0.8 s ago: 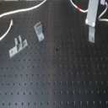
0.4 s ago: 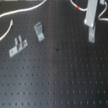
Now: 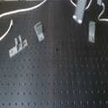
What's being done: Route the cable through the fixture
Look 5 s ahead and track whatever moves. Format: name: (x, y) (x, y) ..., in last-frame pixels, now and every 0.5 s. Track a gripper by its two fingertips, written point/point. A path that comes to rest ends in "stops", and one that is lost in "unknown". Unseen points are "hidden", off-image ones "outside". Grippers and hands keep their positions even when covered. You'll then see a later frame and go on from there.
white cable with red and blue tape: (85, 9) (84, 10) (84, 11) (85, 13) (86, 12) (85, 11) (85, 11) (86, 12) (85, 11) (84, 11) (84, 11)
robot gripper: (99, 4)/(102, 5) (94, 6)/(97, 6) (93, 9)/(96, 9) (95, 13)/(98, 13) (93, 18)/(96, 18) (90, 20)/(92, 20) (90, 21)/(93, 21) (91, 22)/(94, 21) (89, 22)/(92, 21) (87, 21)/(90, 21) (85, 21)/(88, 21)

